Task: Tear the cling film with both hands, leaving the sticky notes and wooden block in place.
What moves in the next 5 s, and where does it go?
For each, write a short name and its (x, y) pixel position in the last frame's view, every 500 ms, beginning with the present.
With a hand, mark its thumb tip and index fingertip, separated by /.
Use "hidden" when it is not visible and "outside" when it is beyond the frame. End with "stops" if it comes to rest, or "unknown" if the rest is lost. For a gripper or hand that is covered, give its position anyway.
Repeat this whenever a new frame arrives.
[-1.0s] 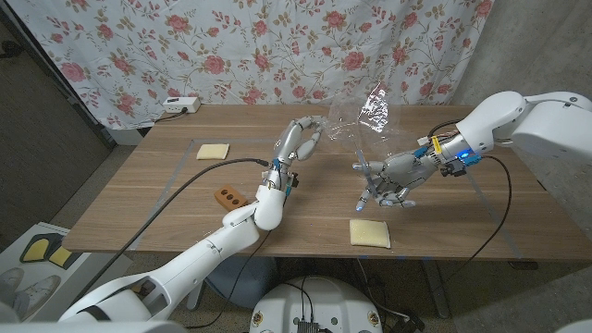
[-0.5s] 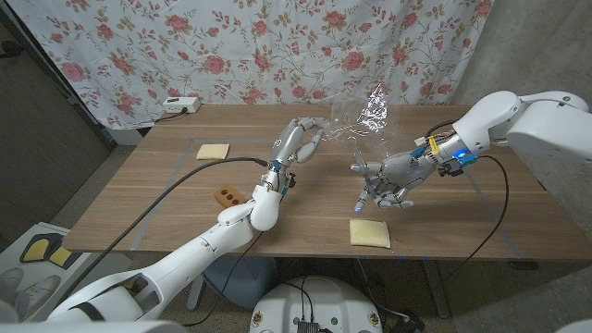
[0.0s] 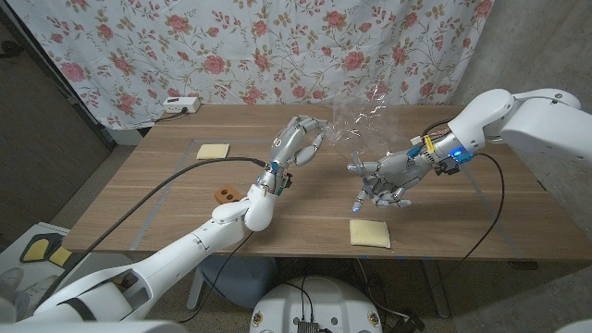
transparent cling film: (364, 121) (362, 123) (361, 124) (364, 127) (364, 128) (361, 125) (358, 113) (353, 103) (346, 114) (352, 142) (349, 148)
blue-gray handled pointed tool: (359, 162) (357, 159) (358, 158) (356, 158) (355, 158) (355, 157) (354, 155) (354, 153) (352, 153) (350, 157) (346, 161)
left robot hand: (324, 131)/(328, 125) (319, 131)/(325, 126) (316, 133)/(321, 126) (324, 136)/(330, 130) (325, 137)/(331, 130) (320, 138)/(327, 130) (316, 138)/(324, 129) (315, 137)/(321, 128) (313, 138)/(319, 129) (310, 138)/(317, 130) (307, 137)/(312, 129)
right robot hand: (349, 167)/(354, 210) (347, 163)/(352, 207) (346, 158)/(349, 206) (345, 159)/(349, 207) (345, 161)/(350, 208) (345, 161)/(349, 204) (346, 165)/(349, 202) (351, 176)/(352, 199) (356, 183)/(353, 198) stops

